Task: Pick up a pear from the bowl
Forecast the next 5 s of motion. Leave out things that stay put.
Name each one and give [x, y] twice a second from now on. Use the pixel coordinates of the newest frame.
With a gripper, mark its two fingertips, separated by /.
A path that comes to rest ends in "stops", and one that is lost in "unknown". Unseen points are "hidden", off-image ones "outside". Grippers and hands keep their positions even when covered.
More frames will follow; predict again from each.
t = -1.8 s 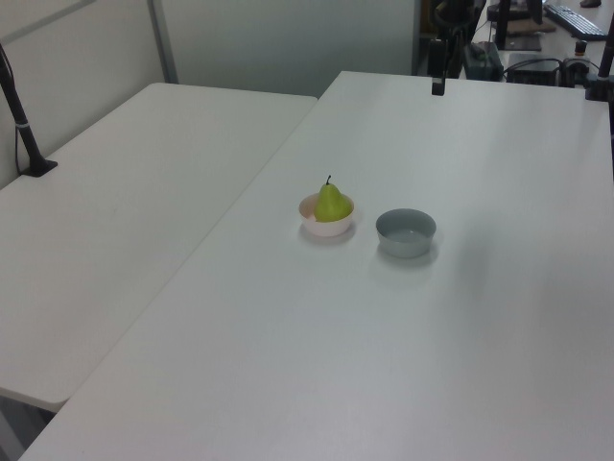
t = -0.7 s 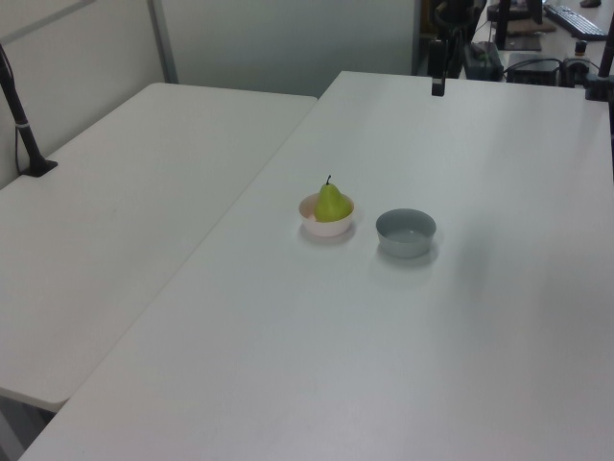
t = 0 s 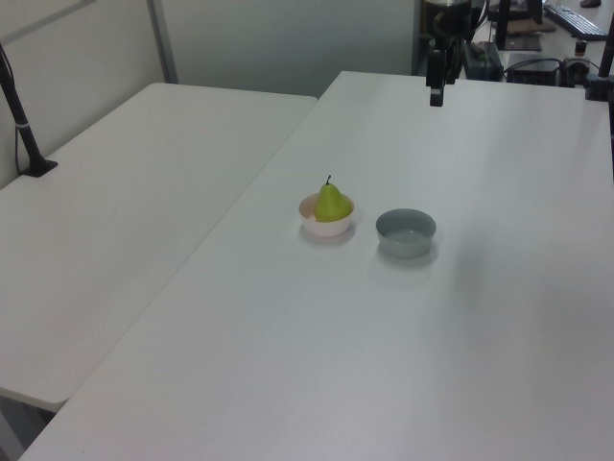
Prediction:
gripper: [448, 85]/[436, 106] [445, 91]/[435, 112] [434, 97]/[423, 118] [402, 121]/[391, 142] [372, 153]/[360, 174] [353, 170]/[342, 193] [342, 180]/[330, 202] [335, 192]/[324, 215] [336, 192]/[325, 216] [336, 195]/[327, 217] [335, 198]/[327, 217]

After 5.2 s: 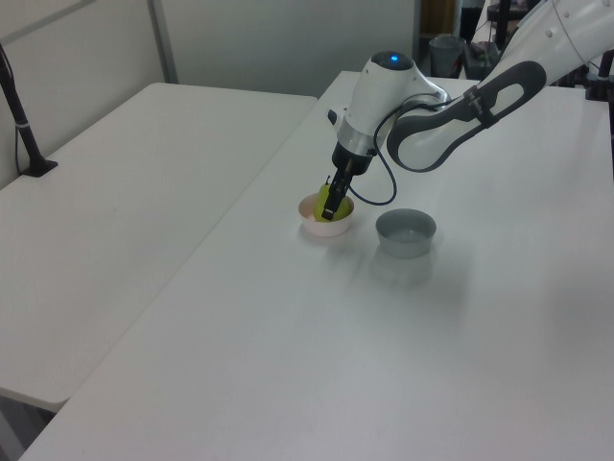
green pear: [331, 206] [331, 206] [326, 194] [330, 172] [336, 152] [348, 134] [354, 130] [346, 148] [341, 161] stops
gripper: [334, 199]/[326, 217] [334, 199]/[326, 217] [329, 187]/[321, 205] [333, 164]/[324, 181] [339, 146]/[329, 162] [354, 127]/[343, 142] [359, 123]/[347, 138] [351, 141]/[340, 156] [345, 157]/[335, 172] [346, 156]/[334, 172] [344, 150]/[332, 167]

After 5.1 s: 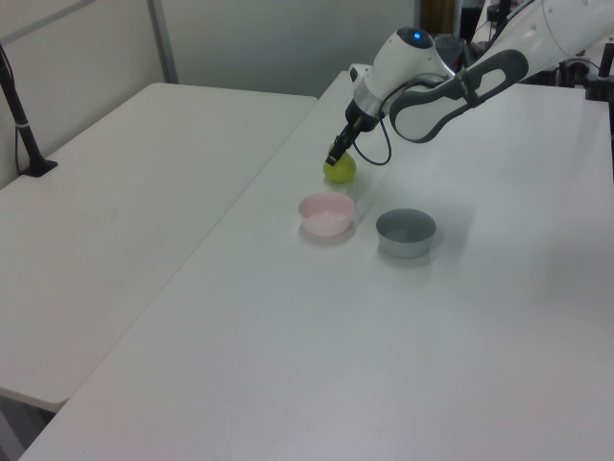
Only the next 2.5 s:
gripper: [342, 146]/[330, 162] [349, 119]/[336, 135] [369, 94]/[353, 112] [399, 81]/[384, 101] [436, 63]/[424, 83] [454, 60]/[443, 79]

